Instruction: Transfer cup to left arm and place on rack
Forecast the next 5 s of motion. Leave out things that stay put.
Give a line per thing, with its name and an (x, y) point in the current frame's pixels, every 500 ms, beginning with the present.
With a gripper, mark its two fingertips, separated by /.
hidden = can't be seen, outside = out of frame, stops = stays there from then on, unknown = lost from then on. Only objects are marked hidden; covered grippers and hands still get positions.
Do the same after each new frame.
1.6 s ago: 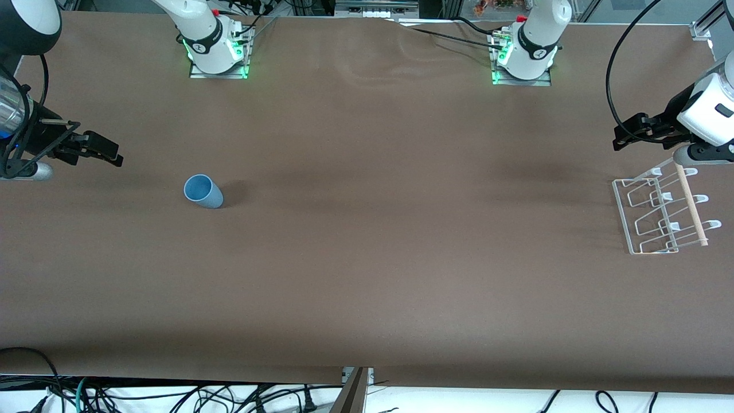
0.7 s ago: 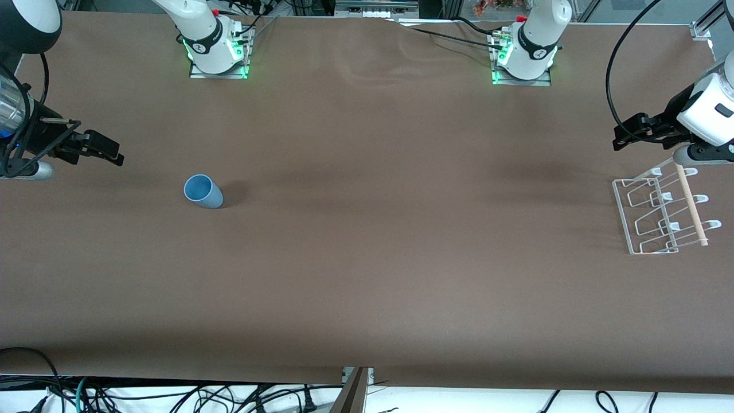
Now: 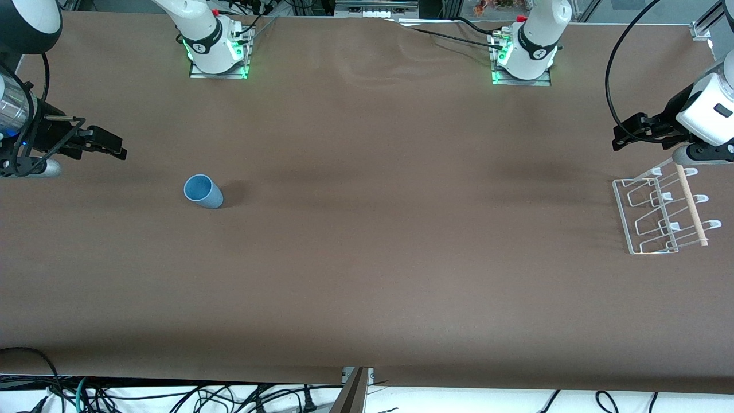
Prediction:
blue cup: (203, 192) (203, 192) (203, 192) (203, 192) (203, 192) (203, 192) (201, 190) (228, 184) (311, 174) (394, 163) (452, 141)
robot's left gripper: (615, 146)/(661, 144) (615, 146)/(660, 145) (611, 145)/(656, 145) (611, 145)/(655, 145) (611, 145)/(655, 145) (610, 145)/(654, 145) (609, 145)/(654, 145) (609, 145)/(653, 145) (576, 149)/(617, 152) (520, 128)/(551, 151) (485, 124)/(504, 162)
robot's right gripper: (83, 156)/(124, 156) (85, 155)/(125, 155) (98, 155)/(137, 154) (133, 189)/(167, 187) (165, 194)/(196, 191) (167, 195)/(198, 191) (190, 195)/(196, 195) (191, 185)/(193, 185) (276, 181)/(277, 182) (383, 155)/(385, 156) (442, 132)/(443, 134)

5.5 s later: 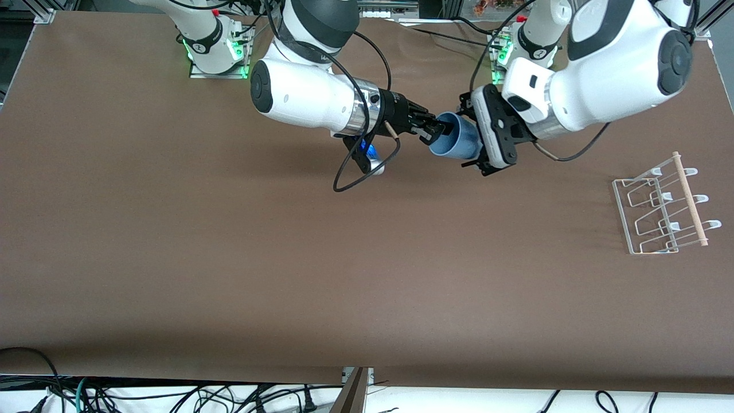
blue cup: (458, 138) (456, 141) (456, 141) (454, 142) hidden hidden hidden (631, 133) (669, 157) (697, 174) (700, 179)
robot's left gripper: (451, 120)/(464, 162) (447, 125)/(457, 164) (447, 127)/(455, 162) (446, 127)/(455, 162) (473, 127)/(482, 160) (509, 101)/(527, 128) (566, 101)/(591, 122) (617, 124)/(642, 143) (662, 151)/(688, 169) (688, 167)/(712, 189) (686, 170)/(710, 192)
robot's right gripper: (450, 127)/(451, 129) (450, 132)/(451, 134) (449, 133)/(452, 137) (432, 128)/(450, 149) (352, 149)/(370, 180) (239, 170)/(258, 197) (179, 172)/(198, 195) (158, 146)/(190, 158) (135, 139)/(173, 142) (117, 139)/(158, 139) (104, 139)/(145, 138)

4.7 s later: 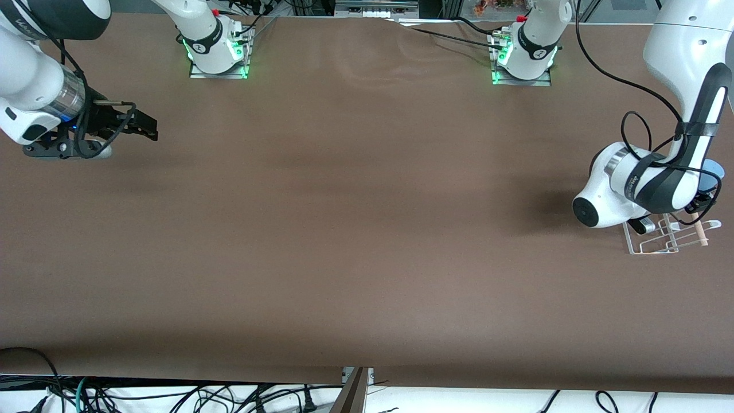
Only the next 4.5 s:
blue cup: (704, 178) (698, 179) (696, 180) (690, 184) (684, 187) hidden hidden hidden (650, 201) (650, 201)
robot's left gripper: (690, 168)/(715, 189) (686, 170)/(710, 192) (684, 171)/(707, 193) (683, 172)/(706, 194) (680, 171)/(706, 196) (678, 170)/(706, 197) (659, 156)/(696, 178) (610, 150)/(651, 160) (599, 154)/(640, 167) (613, 160)/(657, 166)

